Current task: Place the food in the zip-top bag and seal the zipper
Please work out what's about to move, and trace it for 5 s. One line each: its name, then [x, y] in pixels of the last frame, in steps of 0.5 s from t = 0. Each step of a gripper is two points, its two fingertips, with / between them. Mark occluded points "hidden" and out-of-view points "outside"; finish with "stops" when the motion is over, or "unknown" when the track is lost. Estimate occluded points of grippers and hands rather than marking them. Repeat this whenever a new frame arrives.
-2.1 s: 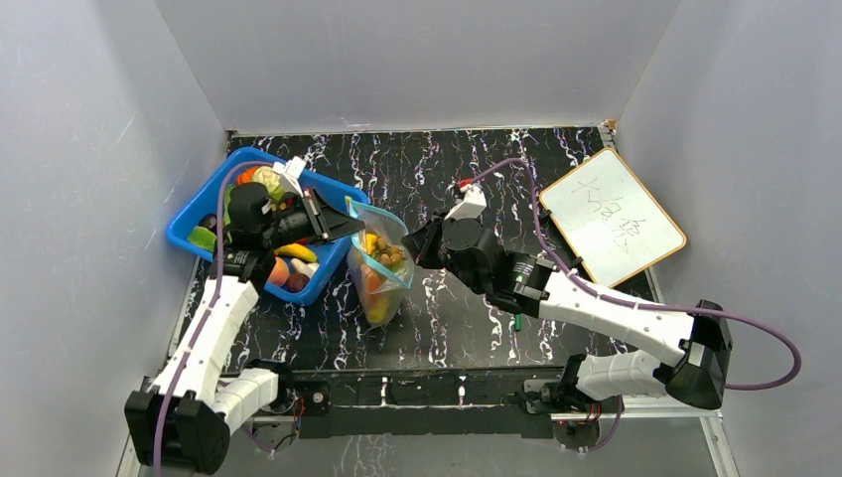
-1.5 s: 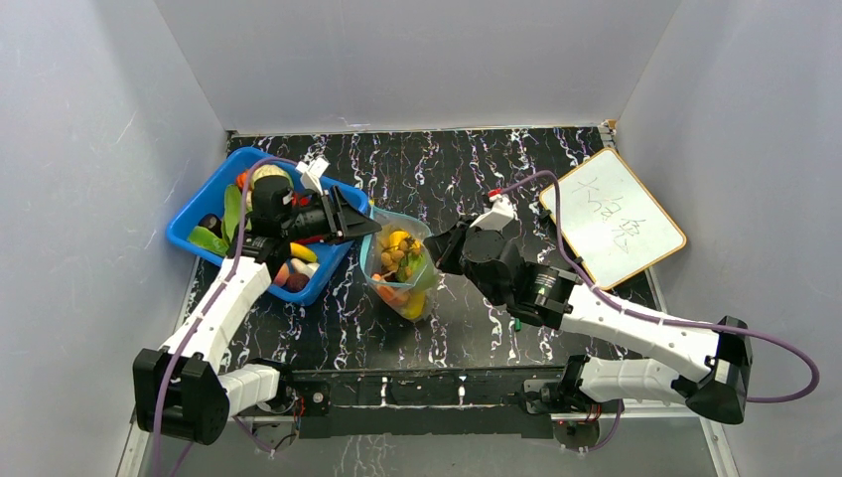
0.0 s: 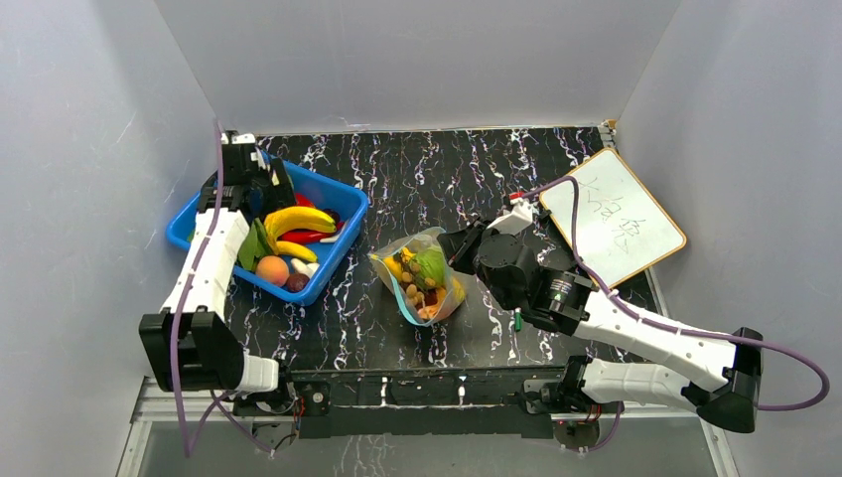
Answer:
green toy cabbage: [271, 183] [274, 183] [274, 183] [282, 184] [305, 197] [336, 220] [357, 226] [374, 235] [403, 250] [407, 249] [410, 251]
robot's left gripper: [253, 210]/[288, 199] [249, 192]/[286, 182] [256, 192]/[291, 182] [261, 192]/[290, 183] [269, 196]/[296, 187] [300, 216]/[322, 209] [334, 228]/[347, 227] [351, 231]/[359, 236] [377, 239]/[385, 245] [394, 256]/[409, 259] [385, 236]/[408, 243]

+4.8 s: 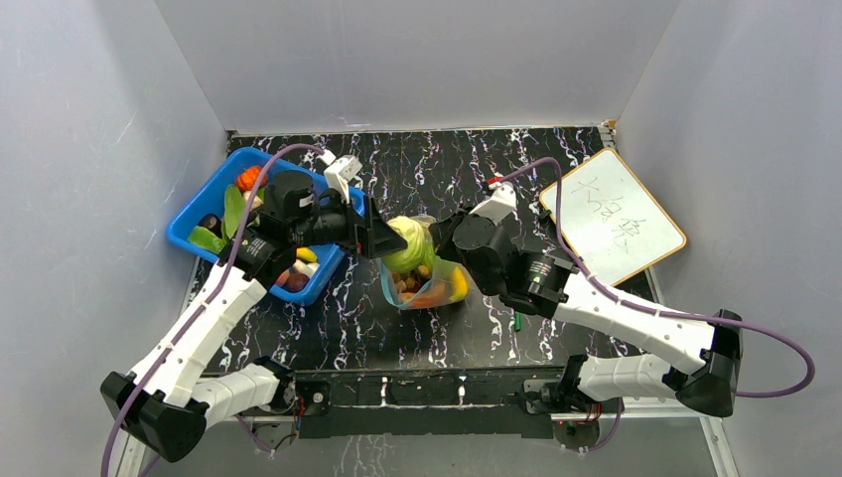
green toy cabbage: [408, 245] [414, 262] [418, 271] [417, 271] [425, 269] [424, 270] [424, 272] [425, 274] [432, 280] stops
robot's left gripper: [384, 235]/[407, 242] [371, 234]/[397, 241] [365, 277]/[386, 278] [381, 278]/[394, 277] [391, 260]/[392, 260] [394, 240]/[395, 240] [390, 238]/[392, 238] [368, 232]/[392, 232] [329, 200]/[372, 200] [286, 192]/[324, 187] [251, 187]/[279, 179]
robot's right gripper: [432, 225]/[435, 226] [433, 225]/[436, 226] [433, 225]/[436, 226] [433, 225]/[435, 226] [441, 235]/[444, 236] [445, 238]/[447, 238] [447, 238]/[450, 239] [446, 236]/[449, 237] [445, 237]/[448, 238] [442, 238]/[445, 239] [437, 239]/[439, 239]

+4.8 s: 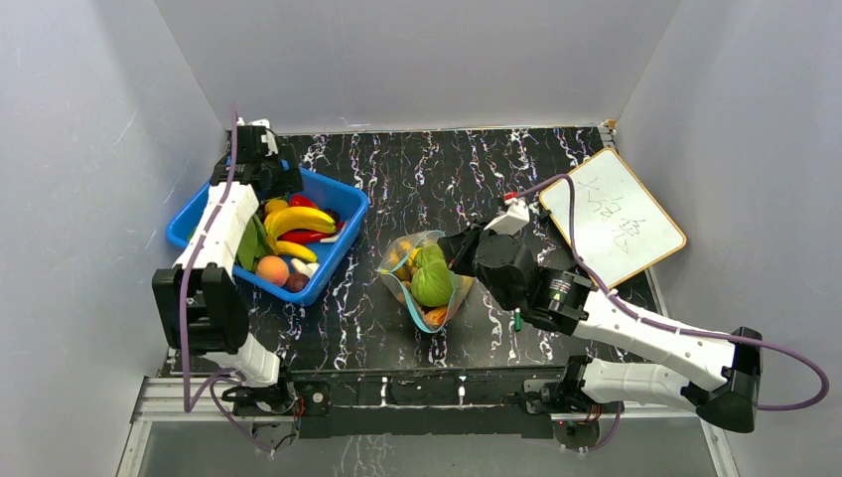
green toy cabbage: [433, 285] [429, 286] [425, 286] [422, 287] [422, 287] [422, 286] [423, 286] [418, 284] [411, 280] [404, 277] [400, 278]
orange toy pumpkin: hidden hidden hidden [251, 178] [251, 178] [253, 177] [262, 182] [301, 198] [343, 220] [365, 245] [377, 250]
robot's left gripper: [264, 194]/[296, 186] [248, 188]/[275, 180] [233, 175]/[269, 168] [232, 177]/[267, 173] [234, 181]/[263, 178] [236, 174]/[265, 168] [252, 185]/[280, 176] [292, 199]/[314, 192] [340, 219]/[353, 226] [356, 239]/[363, 247] [371, 245]/[380, 250]
robot's right gripper: [441, 238]/[443, 239] [434, 240]/[436, 240] [427, 243]/[429, 244] [427, 243]/[430, 244] [429, 242]/[431, 243] [428, 242]/[431, 243] [435, 244]/[437, 245] [427, 238]/[429, 238] [417, 233]/[419, 234] [414, 230]/[416, 232] [408, 231]/[410, 232]

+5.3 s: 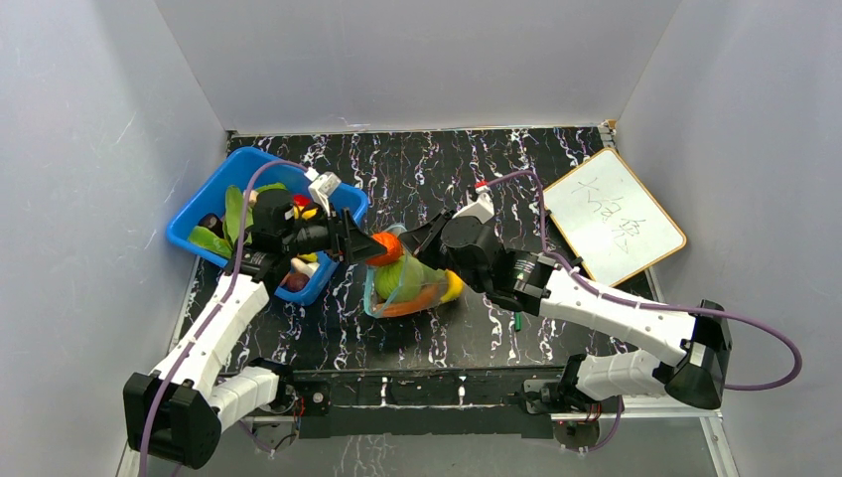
clear zip-top bag with toy food: [410, 273] [407, 272] [402, 273] [388, 276] [396, 268] [408, 243] [411, 240] [464, 235] [460, 239] [458, 242] [457, 245]
green toy cabbage: [397, 279] [394, 279] [389, 281] [376, 283] [392, 273] [399, 251] [403, 246] [454, 241] [451, 245] [450, 249] [449, 252]
orange toy pumpkin: [383, 249] [382, 248] [379, 248] [363, 266] [371, 297] [354, 273] [335, 308] [353, 308] [354, 309] [357, 307] [364, 297]
robot's left gripper: [372, 242]/[386, 248] [376, 241]/[389, 248] [371, 240]/[388, 245] [359, 227]/[383, 236] [335, 228]/[364, 235] [328, 257]/[360, 255] [328, 274]/[360, 272] [327, 289]/[361, 289] [333, 301]/[368, 300] [339, 302]/[373, 302] [352, 307]/[387, 309]
robot's right gripper: [401, 235]/[403, 236] [396, 234]/[398, 235] [389, 234]/[391, 235] [386, 232]/[388, 233] [398, 223]/[400, 224] [407, 200]/[409, 201] [428, 198]/[430, 199] [462, 190]/[465, 191] [463, 196]/[466, 198] stops

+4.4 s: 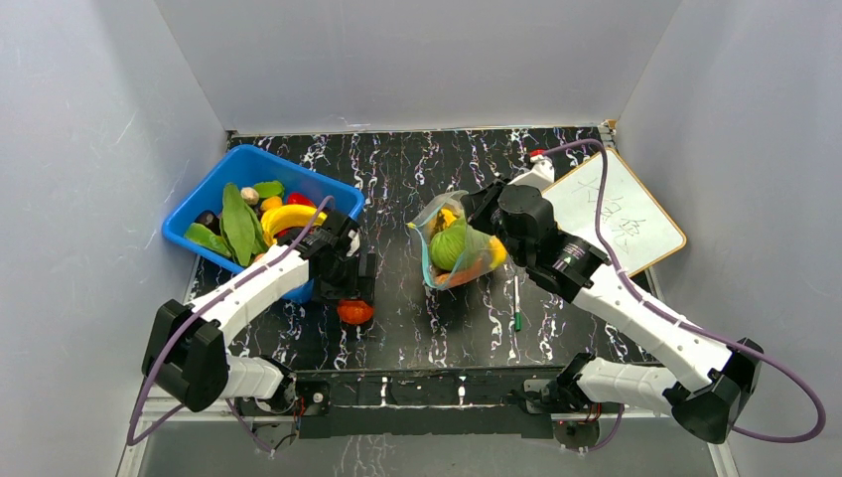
clear zip-top bag with toy food: [458, 241] [457, 244] [456, 247] [456, 250] [449, 255] [438, 260] [434, 262] [435, 262] [434, 258] [431, 252] [412, 250]
green toy cabbage: [450, 248] [449, 251] [448, 254] [448, 257] [440, 262] [426, 267] [420, 270] [422, 270] [421, 265] [419, 258] [399, 257]
orange toy pumpkin: [355, 310] [362, 300] [369, 290] [376, 280] [388, 266] [404, 249] [411, 242] [411, 243] [408, 239] [405, 232] [392, 225]
robot's left gripper: [335, 304]/[371, 304] [345, 300]/[380, 301] [354, 308]/[388, 311] [358, 298]/[386, 300] [371, 249]/[397, 250] [395, 239]/[418, 241] [395, 239]/[419, 240] [395, 243]/[422, 242] [390, 241]/[412, 239] [391, 233]/[413, 231] [381, 230]/[408, 227]
robot's right gripper: [465, 196]/[467, 197] [467, 199]/[469, 200] [468, 198]/[470, 200] [466, 201]/[469, 202] [455, 212]/[457, 213] [436, 217]/[438, 218] [422, 222]/[424, 223] [421, 220]/[423, 221] [421, 213]/[423, 214] [411, 206]/[413, 208] [401, 206]/[402, 207]

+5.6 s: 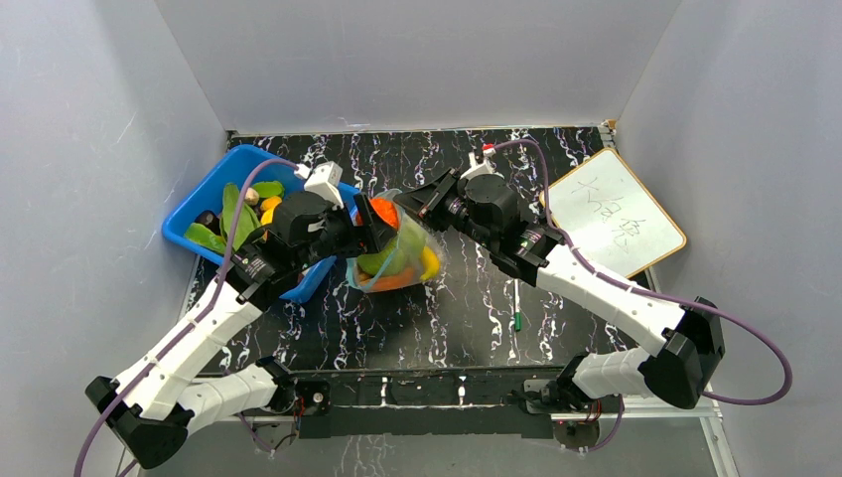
clear zip-top bag with toy food: [393, 245] [405, 243] [412, 241] [412, 244] [398, 255] [394, 256] [392, 257] [390, 258] [390, 256] [392, 249] [393, 236]
green toy cabbage: [380, 254] [401, 252] [418, 246] [414, 251] [392, 265] [385, 267] [380, 268] [376, 270] [377, 268] [382, 260] [384, 249]
orange toy pumpkin: [379, 219] [390, 229] [402, 231] [399, 233] [384, 239] [380, 240] [377, 240] [374, 240] [370, 240] [369, 236] [372, 227]
robot's left gripper: [365, 233]/[394, 229] [367, 231]/[391, 228] [382, 224]/[391, 224] [379, 222]/[398, 221] [374, 236]/[393, 234] [373, 227]/[394, 232] [362, 211]/[384, 218] [378, 227]/[402, 227] [362, 238]/[391, 237] [358, 240]/[379, 239] [359, 226]/[380, 225]
robot's right gripper: [397, 195]/[398, 197] [398, 195]/[400, 196] [394, 199]/[396, 201] [395, 202]/[397, 203] [391, 202]/[393, 203] [386, 205]/[388, 206] [380, 199]/[381, 201] [379, 202]/[380, 204] [376, 203]/[378, 205] [375, 202]/[377, 204] [368, 197]/[369, 199]

